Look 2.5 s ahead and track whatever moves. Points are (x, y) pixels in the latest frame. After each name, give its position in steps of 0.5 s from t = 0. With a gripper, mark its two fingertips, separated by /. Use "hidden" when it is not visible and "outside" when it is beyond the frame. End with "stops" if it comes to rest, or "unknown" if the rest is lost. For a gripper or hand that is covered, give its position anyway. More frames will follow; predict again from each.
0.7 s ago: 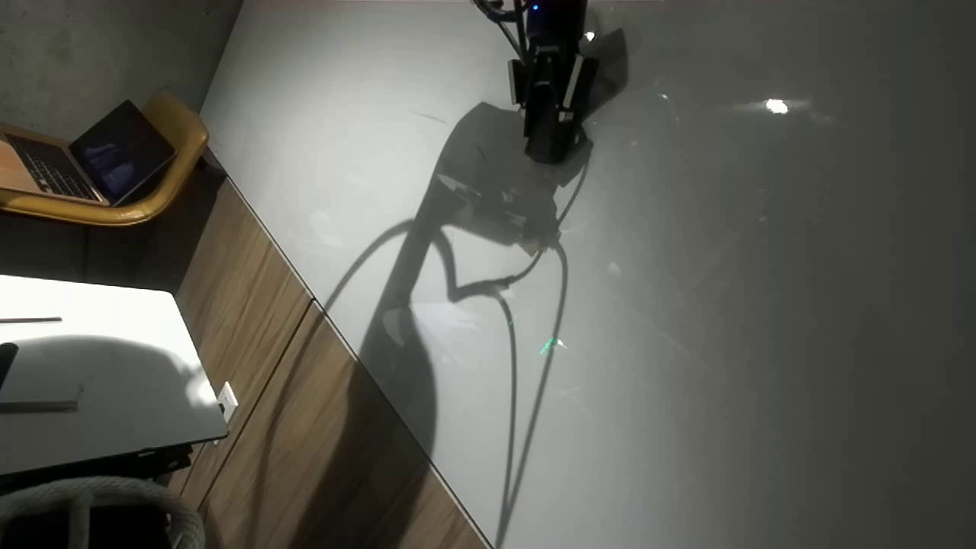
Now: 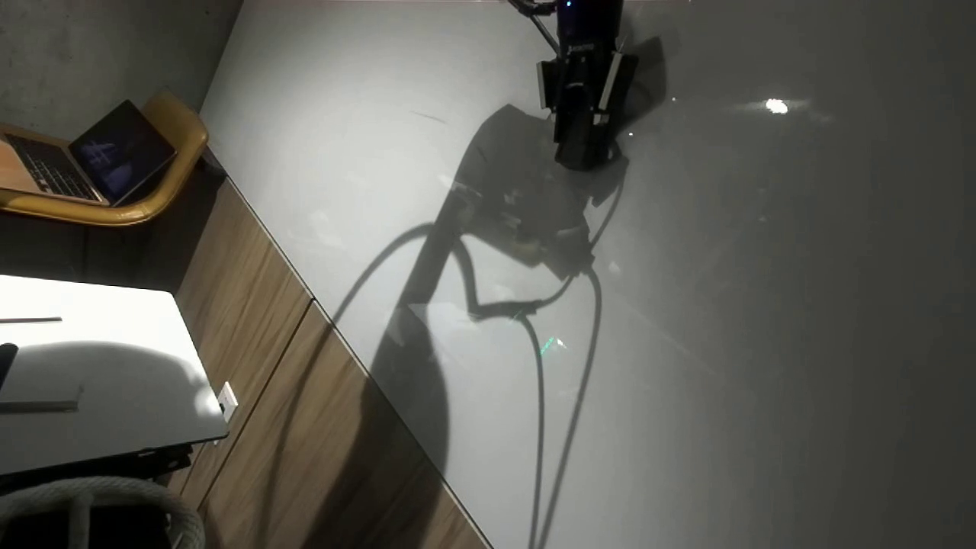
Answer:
black whiteboard eraser: (581, 146) (531, 155) (492, 161) (465, 161) (448, 143) (438, 130)
gripper: (592, 146)/(564, 144) (542, 158)/(517, 155) (487, 168)/(465, 163) (475, 168)/(453, 163) (455, 148)/(434, 144) (440, 136)/(420, 132)

